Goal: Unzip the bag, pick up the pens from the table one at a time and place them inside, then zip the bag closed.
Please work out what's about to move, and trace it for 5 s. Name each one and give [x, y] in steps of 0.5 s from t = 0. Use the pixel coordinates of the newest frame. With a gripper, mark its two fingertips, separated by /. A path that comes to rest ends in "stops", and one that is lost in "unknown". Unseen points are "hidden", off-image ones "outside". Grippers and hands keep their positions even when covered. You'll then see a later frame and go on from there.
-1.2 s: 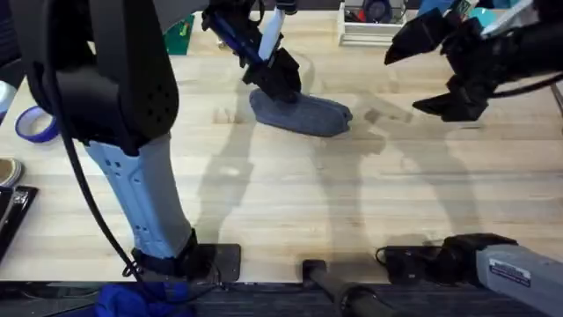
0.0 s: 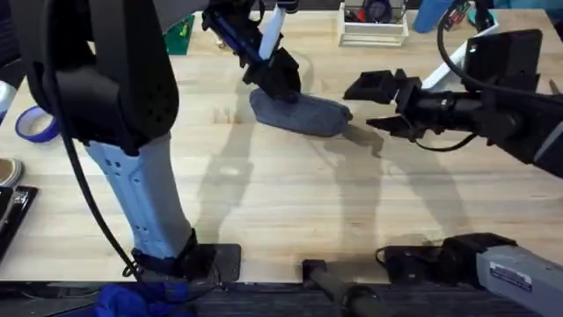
robot's right gripper: [349, 96]/[369, 119] [335, 97]/[355, 119] [334, 98]/[353, 121] [331, 96]/[351, 118] [335, 100]/[348, 115] [339, 104]/[345, 111] [344, 108]/[344, 108] [351, 112]/[351, 112] [360, 121]/[360, 121] [361, 125]/[361, 125] [361, 130]/[361, 130]

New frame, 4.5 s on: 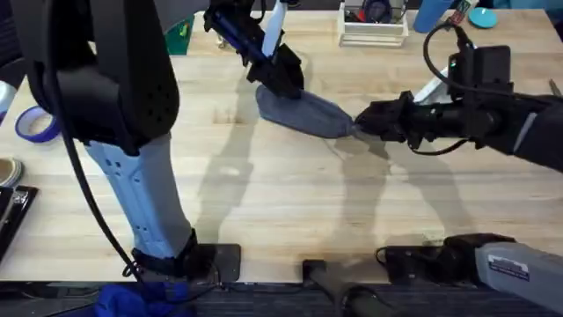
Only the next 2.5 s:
robot's left gripper: [303, 91]/[303, 92] [302, 92]/[302, 92] [302, 91]/[302, 91] [295, 88]/[295, 88] [293, 68]/[286, 99] [284, 42]/[283, 72]
robot's right gripper: [361, 125]/[361, 125] [361, 130]/[361, 130] [359, 128]/[362, 131] [362, 109]/[384, 132] [365, 106]/[389, 126] [387, 82]/[422, 99]

